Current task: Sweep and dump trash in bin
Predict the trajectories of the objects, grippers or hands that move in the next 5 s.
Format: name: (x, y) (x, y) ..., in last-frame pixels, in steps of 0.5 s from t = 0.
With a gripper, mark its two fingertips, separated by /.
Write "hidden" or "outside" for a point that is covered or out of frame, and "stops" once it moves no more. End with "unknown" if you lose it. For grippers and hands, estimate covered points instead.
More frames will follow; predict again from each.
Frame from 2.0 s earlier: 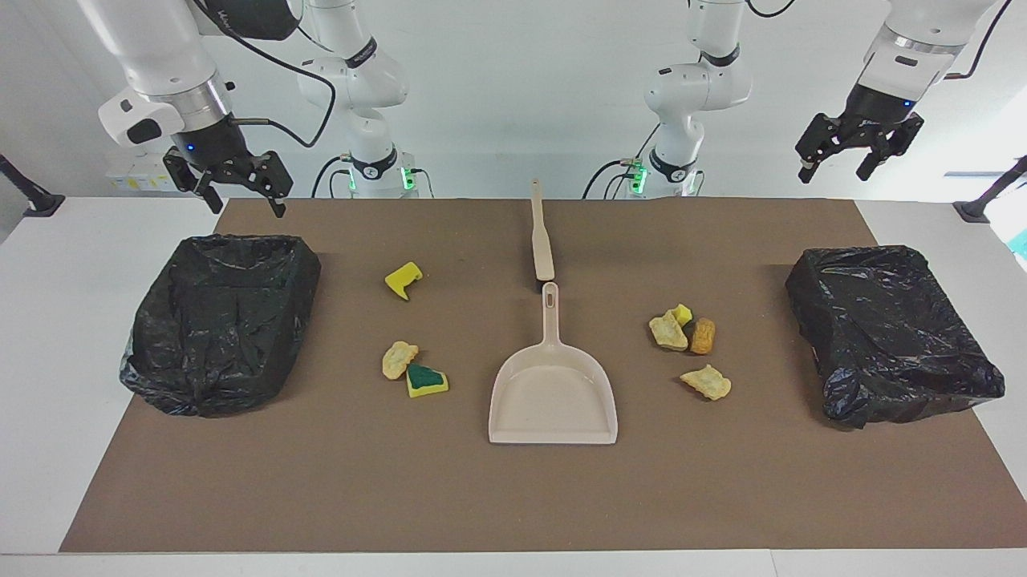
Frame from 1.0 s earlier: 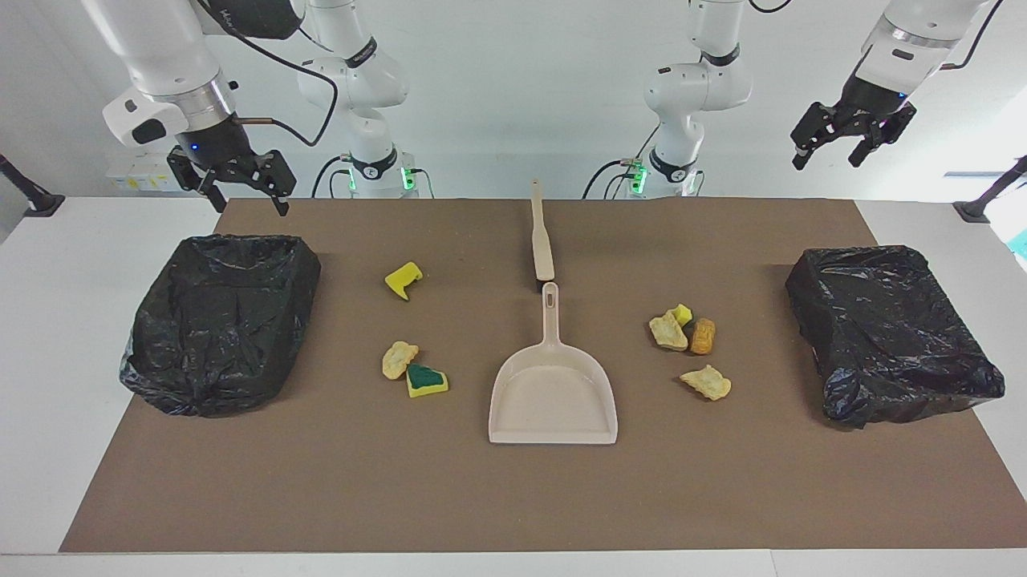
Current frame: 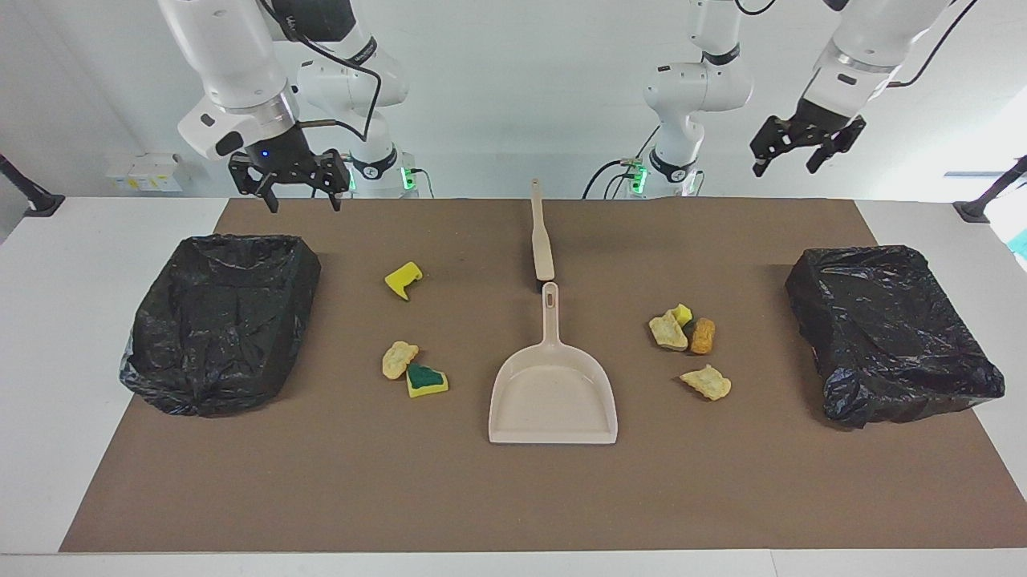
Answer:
beige dustpan: (552, 385) (552, 385) (552, 385) (552, 385) (552, 385) (552, 385) (553, 385) (551, 383) (538, 374) (522, 350) (510, 320)
beige hand brush: (542, 242) (542, 242) (542, 242) (542, 242) hidden hidden hidden hidden (594, 231) (676, 242) (738, 281)
robot's left gripper: (764, 173)/(814, 169) (663, 176)/(710, 176) (612, 202)/(654, 205) (557, 208)/(596, 213) (528, 214)/(565, 219) (522, 206)/(557, 211) (533, 208)/(543, 210) (537, 203)/(547, 204) (578, 184)/(589, 184) (648, 199)/(659, 197) (706, 240)/(716, 238)
robot's right gripper: (276, 208)/(334, 207) (353, 244)/(407, 241) (426, 276)/(477, 273) (478, 309)/(526, 309) (524, 312)/(568, 313) (528, 316)/(560, 317) (530, 321)/(557, 321) (533, 323)/(548, 321) (497, 314)/(512, 308) (459, 302)/(470, 291) (448, 294)/(453, 281)

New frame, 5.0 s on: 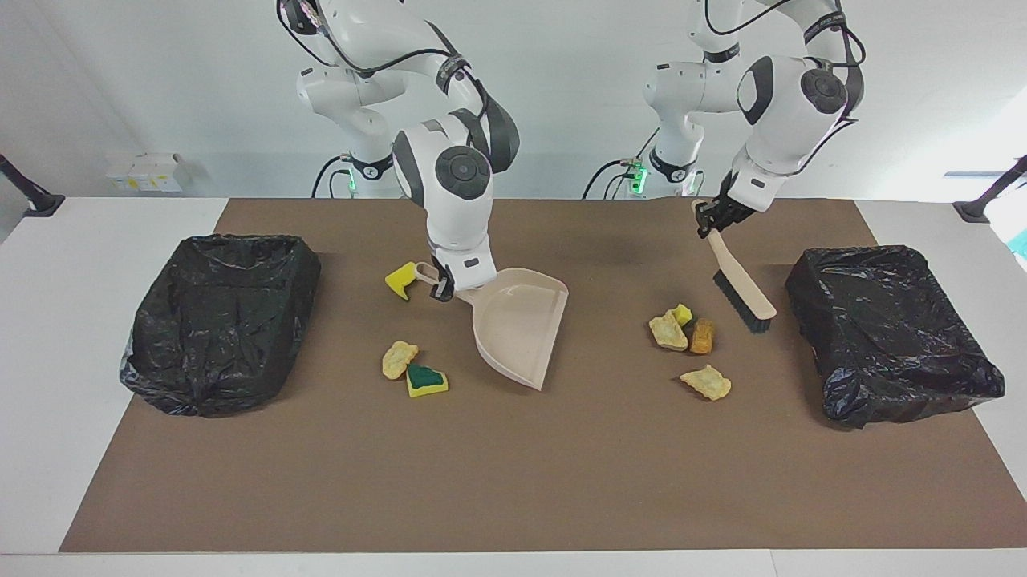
beige dustpan: (510, 321) (507, 308) (511, 306) (517, 306) (524, 308) stops
beige hand brush: (738, 279) (741, 303) (704, 305) (660, 306) (614, 295) (583, 286) (631, 289) (745, 326) (754, 374) (700, 357) (618, 321)
pale yellow food chunk: (668, 332) (668, 332) (644, 330) (617, 329) (572, 319) (545, 313) stops
small yellow-green sponge piece: (680, 316) (680, 316) (656, 314) (628, 311) (584, 302) (561, 294) stops
orange-brown nugget: (703, 335) (703, 335) (677, 334) (647, 332) (600, 326) (571, 322) (576, 321) (587, 321) stops
flat yellow-orange pastry piece: (706, 381) (706, 381) (706, 381) (706, 381) (706, 381) (706, 381) (706, 381) (706, 381) (704, 381) (672, 374) (596, 362)
robot's left gripper: (703, 237)/(714, 235) (715, 260)/(726, 258) (679, 273)/(690, 271) (634, 267)/(644, 265) (595, 256)/(605, 256) (567, 243)/(578, 244) (608, 237)/(620, 238) (730, 275)/(743, 275) (738, 327)/(751, 327) (692, 311)/(704, 312) (613, 276)/(625, 278)
robot's right gripper: (448, 295)/(454, 282) (449, 297)/(451, 284) (449, 299)/(451, 286) (460, 299)/(461, 286) (467, 303)/(468, 290) stops

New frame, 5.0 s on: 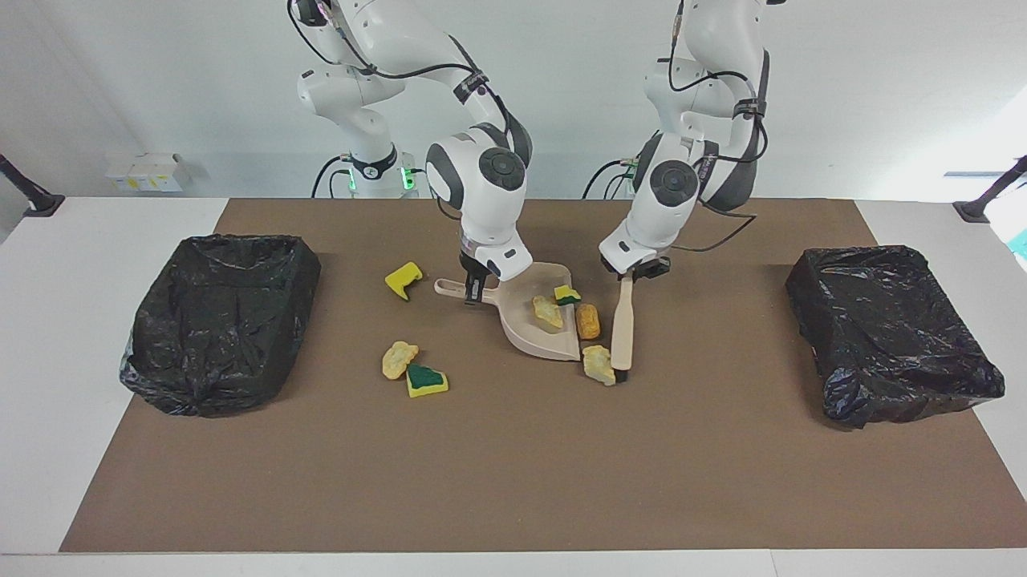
beige dustpan: (528, 308) (528, 308) (528, 308) (527, 311) (515, 314) (468, 308) (393, 292) (283, 278) (198, 283) (180, 288) (160, 283)
beige hand brush: (623, 324) (573, 289) (565, 268) (601, 249) (643, 243) (618, 251) (571, 257) (560, 254) stops
pale yellow food chunk: (547, 313) (528, 307) (517, 305) (516, 305) (506, 307) (460, 301) (388, 287) (283, 275) (198, 275) (188, 278) (212, 289)
small yellow-green sponge piece: (566, 295) (543, 285) (525, 280) (525, 279) (516, 279) (471, 270) (399, 255) (296, 243) (220, 244) (210, 252) (226, 262)
orange-brown nugget: (587, 321) (553, 306) (538, 298) (538, 299) (530, 302) (487, 295) (416, 280) (311, 267) (231, 271) (219, 279) (245, 279)
flat yellow-orange pastry piece: (599, 364) (568, 346) (549, 338) (535, 335) (515, 336) (467, 333) (394, 320) (286, 307) (196, 308) (191, 313) (227, 323)
robot's left gripper: (619, 279)/(630, 280) (567, 246)/(578, 249) (564, 224)/(575, 227) (591, 185)/(602, 188) (636, 193)/(649, 194) (616, 210)/(627, 210) (548, 222)/(558, 221) stops
robot's right gripper: (470, 303)/(472, 291) (470, 303)/(471, 291) (470, 303)/(471, 291) (470, 303)/(471, 291) (456, 306)/(459, 293) (406, 305)/(409, 291) (323, 296)/(326, 281) (210, 284)/(214, 268) (112, 272)/(119, 257) (93, 251)/(105, 238) (84, 237)/(96, 225)

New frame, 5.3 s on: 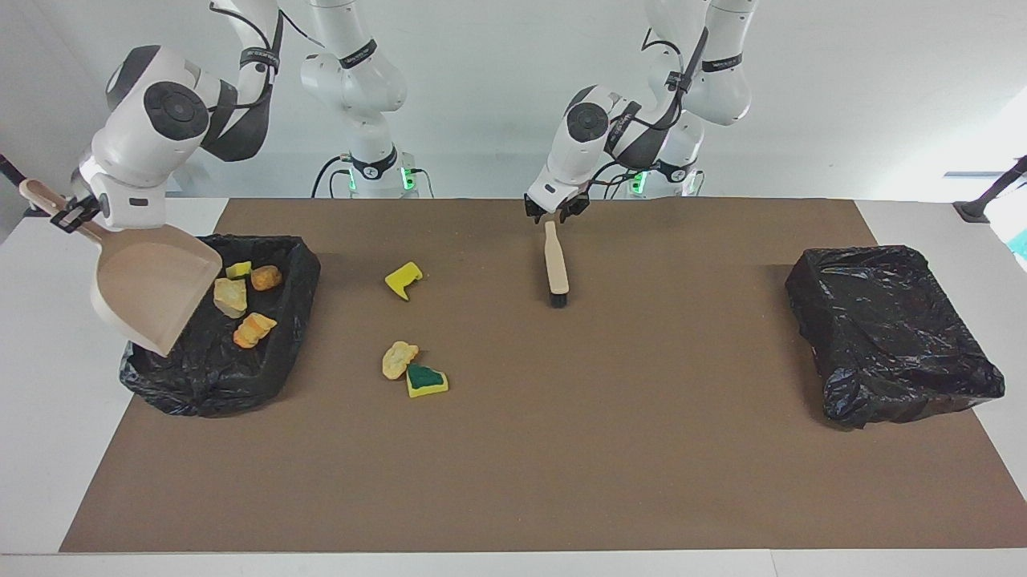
beige dustpan: (144, 279) (160, 279) (246, 282) (299, 297) (357, 310) (423, 323) (503, 343) (550, 377) (555, 386) stops
robot's left gripper: (536, 222)/(558, 221) (543, 234)/(581, 232) (615, 233)/(657, 232) (695, 238)/(739, 241) (777, 199)/(829, 203) (798, 208)/(854, 212) (808, 216)/(864, 216) (799, 223)/(856, 224) (762, 270)/(817, 268) (742, 276)/(796, 275) (694, 291)/(745, 287)
robot's right gripper: (63, 227)/(77, 215) (69, 225)/(83, 213) (168, 244)/(179, 231) (229, 242)/(244, 232) (308, 247)/(326, 243) (412, 253)/(429, 251) (497, 273)/(513, 273) (546, 314)/(561, 314) (548, 322)/(566, 322) (533, 316)/(578, 316) (526, 267)/(569, 265)

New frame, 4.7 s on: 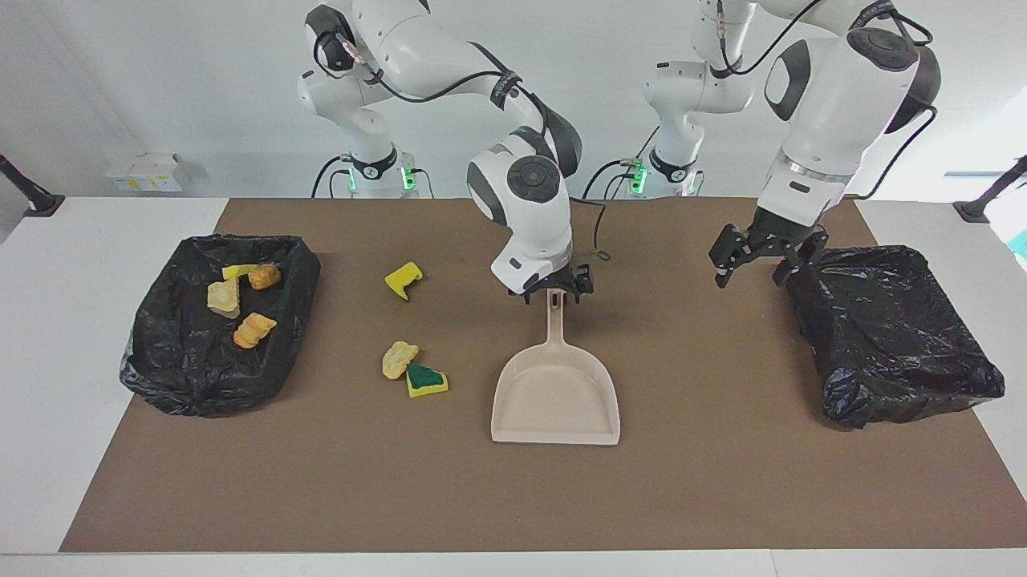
beige dustpan: (555, 386) (555, 386) (555, 386) (555, 386) (555, 386) (569, 388) (604, 368) (642, 338) (644, 324) (635, 319) (622, 324)
beige hand brush: (555, 256) (555, 256) (555, 256) hidden (555, 256) (546, 253) (522, 251) (462, 245) (416, 249) (394, 266) (421, 292)
yellow sponge scrap: (403, 279) (403, 279) (403, 279) (403, 279) (403, 279) (403, 279) (403, 279) (402, 278) (398, 275) (399, 286) (430, 312)
robot's left gripper: (724, 284)/(777, 282) (670, 304)/(720, 298) (568, 346)/(614, 339) (530, 323)/(573, 320) (536, 322)/(571, 320) (552, 323)/(567, 322) (618, 298)/(634, 302) (692, 272)/(706, 283) (714, 273)/(726, 285) (694, 268)/(704, 280) (677, 277)/(688, 287)
robot's right gripper: (530, 301)/(575, 300) (526, 253)/(568, 250) (528, 218)/(567, 218) (530, 221)/(561, 221) (532, 223)/(555, 223) (539, 224)/(549, 224) (524, 214)/(535, 215) (472, 200)/(483, 204) (433, 204)/(442, 210) (407, 225)/(417, 230) (438, 252)/(449, 255)

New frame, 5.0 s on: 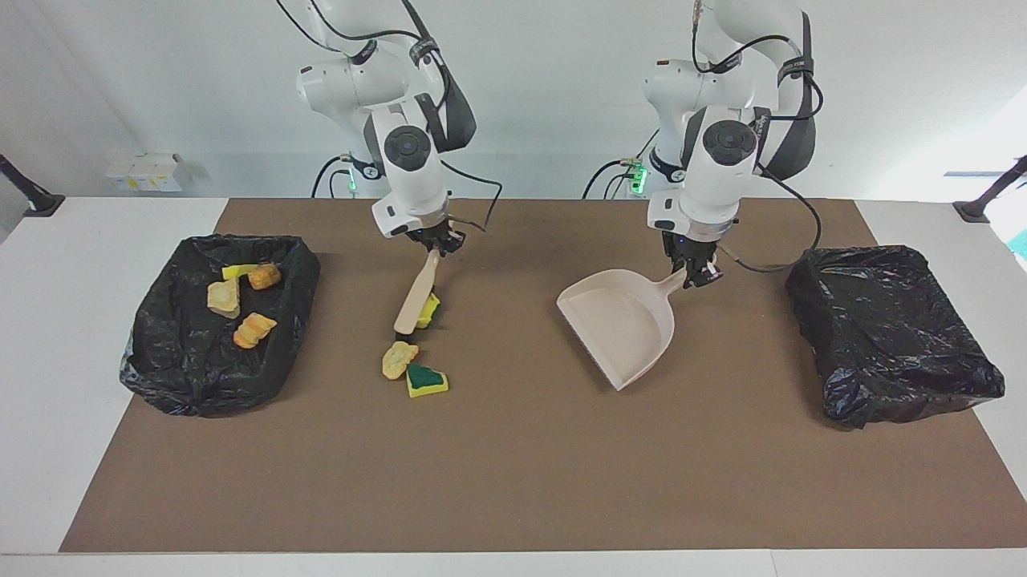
beige dustpan: (623, 324) (616, 329) (605, 324) (602, 325) (599, 325) (599, 325) (599, 325) (601, 318) (603, 311) stops
beige hand brush: (417, 292) (465, 290) (416, 308) (415, 329) (414, 350) (493, 331) (550, 313) (514, 295) (470, 279) (505, 282) (540, 284)
yellow sponge scrap: (425, 311) (479, 322) (477, 324) (477, 324) (477, 324) (508, 307) (515, 301) (517, 300) (517, 300) (546, 292) (573, 289)
oval pale yellow food piece: (398, 359) (398, 359) (398, 359) (411, 354) (423, 348) (504, 328) (583, 316) (592, 306) stops
green and yellow sponge: (425, 380) (425, 380) (425, 380) (436, 378) (446, 377) (524, 361) (597, 347) (610, 337) stops
robot's left gripper: (678, 276)/(688, 287) (670, 281)/(680, 292) (657, 279)/(666, 289) (651, 278)/(660, 288) (649, 278)/(659, 288) (649, 278)/(659, 288) (649, 278)/(659, 288) (651, 275)/(660, 285) stops
robot's right gripper: (433, 250)/(444, 253) (472, 246)/(484, 247) (418, 259)/(431, 260) (361, 303)/(374, 301) (393, 309)/(405, 306) (479, 290)/(491, 288) (539, 272)/(550, 269) (509, 250)/(521, 248) (464, 233)/(476, 233) (488, 248)/(499, 248) (542, 243)/(553, 241)

